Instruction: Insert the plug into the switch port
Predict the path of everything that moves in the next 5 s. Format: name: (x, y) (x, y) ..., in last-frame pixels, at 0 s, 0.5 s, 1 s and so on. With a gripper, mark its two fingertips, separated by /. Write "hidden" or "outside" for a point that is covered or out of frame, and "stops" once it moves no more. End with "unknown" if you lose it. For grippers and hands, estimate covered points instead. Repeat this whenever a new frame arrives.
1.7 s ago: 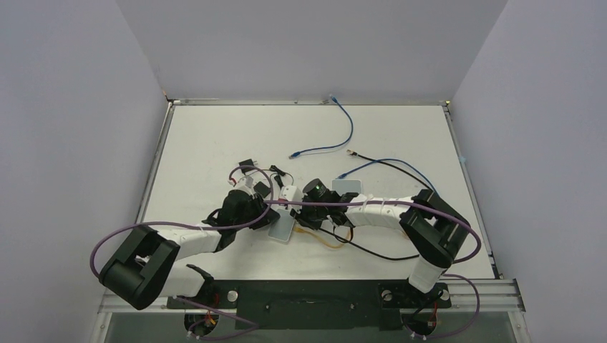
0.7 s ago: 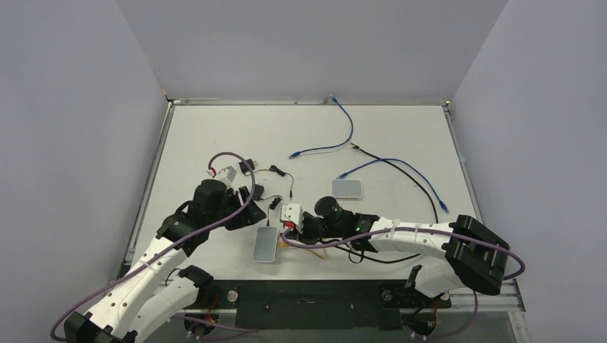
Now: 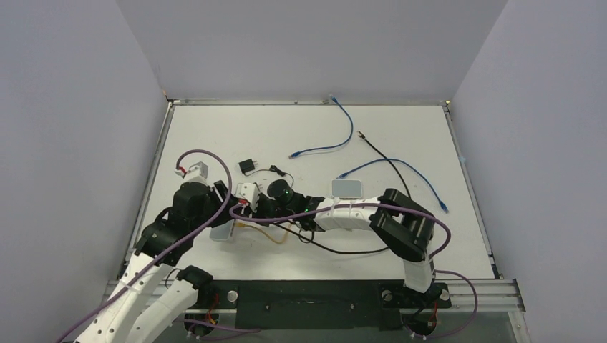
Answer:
small grey network switch: (224, 226) (213, 224) stops
small grey network switch: (347, 189) (347, 189) (347, 189) (347, 189) (347, 189) (346, 189) (346, 189) (346, 189) (336, 192) (325, 195) (321, 197)
robot's left gripper: (229, 210)/(243, 204) (207, 210)/(222, 203) (210, 210)/(225, 203) (205, 207)/(223, 199) (213, 199)/(235, 191) (223, 201)/(244, 196) (227, 205)/(249, 201) stops
robot's right gripper: (243, 218)/(244, 214) (224, 215)/(225, 209) (241, 217)/(246, 203) (280, 181)/(294, 166) (339, 161)/(368, 159) (353, 177)/(376, 183) (354, 180)/(372, 189) (351, 176)/(368, 186) (345, 178)/(357, 184) (326, 180)/(337, 181) (308, 183)/(319, 178)

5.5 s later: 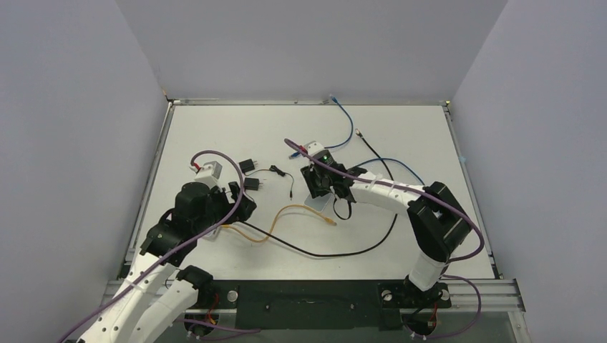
yellow ethernet cable: (277, 223) (275, 227) (263, 237) (258, 240) (268, 230) stops
robot's left gripper: (234, 206)/(254, 204) (233, 205)/(252, 203) (232, 206)/(251, 204) (218, 209)/(238, 203) (213, 208)/(233, 202) (212, 208)/(233, 202) (214, 209)/(235, 202) (214, 209)/(235, 202) (218, 209)/(238, 202) (231, 207)/(251, 202) (246, 204)/(264, 203)
robot's right gripper: (310, 189)/(319, 185) (309, 215)/(315, 211) (280, 229)/(285, 224) (269, 228)/(276, 222) (284, 180)/(296, 173) (280, 173)/(291, 167) (277, 176)/(288, 170) (274, 174)/(282, 170) (277, 172)/(279, 171) (276, 159)/(278, 158) (271, 151)/(273, 151)

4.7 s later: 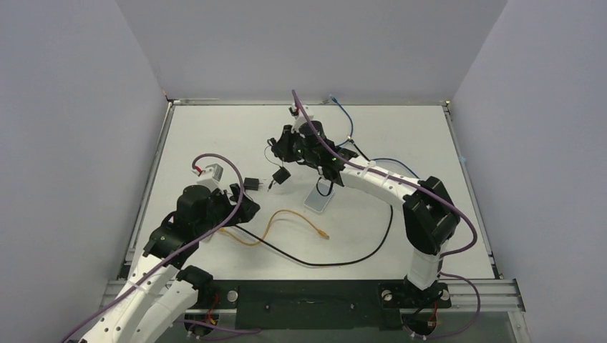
black power adapter with thin cord: (277, 168) (259, 171) (262, 180) (267, 181) (259, 177) (261, 178) (283, 187) (321, 198) (358, 199) (359, 202) (360, 206)
robot's left gripper: (239, 208)/(258, 205) (255, 200)/(271, 200) (264, 202)/(276, 203) (268, 207)/(276, 208) (271, 211)/(276, 211) (274, 211)/(275, 211) (277, 214)/(277, 214) (301, 225)/(302, 225) (334, 211)/(335, 211) (347, 213)/(347, 213) (342, 221)/(342, 221)
robot's right gripper: (273, 149)/(275, 149) (267, 156)/(269, 156) (260, 163)/(262, 162) (264, 160)/(266, 160) (264, 159)/(267, 159) (264, 160)/(266, 159) (280, 169)/(283, 168) (325, 181)/(328, 182) (373, 186)/(376, 187) (381, 198)/(395, 205) (373, 199)/(393, 203)

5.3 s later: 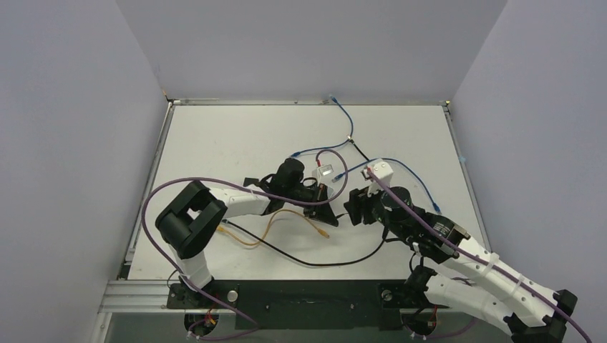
robot's left gripper: (338, 223)/(339, 223) (330, 230)/(330, 230) (324, 236)/(325, 236) (322, 239)/(323, 239) (322, 240)/(323, 241) (323, 243)/(323, 243) (323, 243)/(323, 243) (321, 242)/(324, 244) (310, 218)/(316, 219) (315, 213)/(323, 212) (310, 218)/(318, 216)
robot's right gripper: (345, 204)/(362, 196) (341, 235)/(346, 214) (340, 241)/(338, 224) (333, 236)/(331, 225) (330, 236)/(328, 227) (328, 236)/(326, 228) (327, 236)/(326, 232) (327, 234)/(326, 231) (336, 211)/(337, 208) (338, 190)/(340, 188) (341, 181)/(343, 179)

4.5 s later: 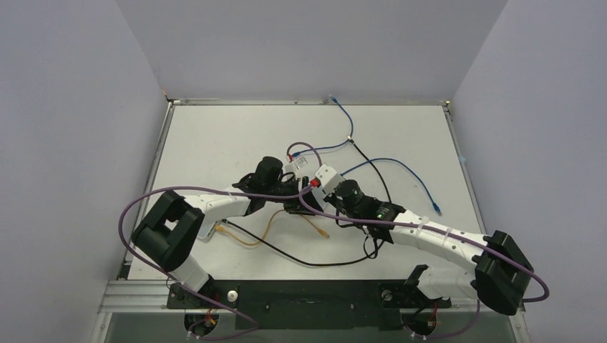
small grey network switch: (320, 197) (320, 197) (319, 198) (318, 199) (317, 201) (313, 204) (307, 204) (300, 203) stops
robot's left gripper: (315, 212)/(323, 211) (310, 218)/(318, 216) (306, 216)/(314, 213) (302, 214)/(310, 210) (301, 213)/(309, 209) (299, 213)/(307, 209) (292, 207)/(300, 203) (281, 200)/(289, 195) stops
robot's right gripper: (338, 191)/(340, 189) (341, 181)/(343, 180) (334, 177)/(335, 176) (330, 184)/(332, 183) (327, 194)/(329, 192) (331, 203)/(333, 202) (325, 209)/(327, 208) (313, 212)/(315, 211) (326, 213)/(327, 211) (329, 198)/(330, 196) (329, 214)/(330, 212)

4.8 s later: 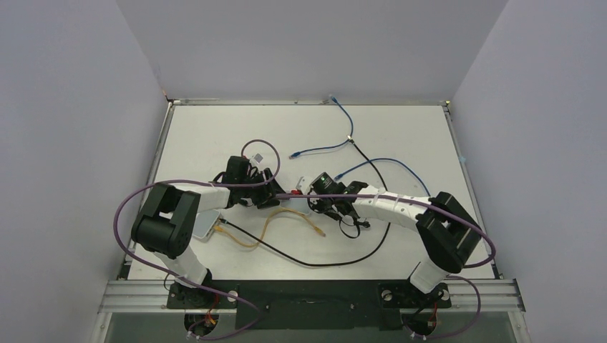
robot's right gripper: (333, 210)/(334, 208) (325, 212)/(325, 210) (321, 210)/(322, 208) (319, 211)/(320, 209) (320, 209)/(321, 207) (321, 207)/(322, 205) (320, 207)/(320, 205) stops

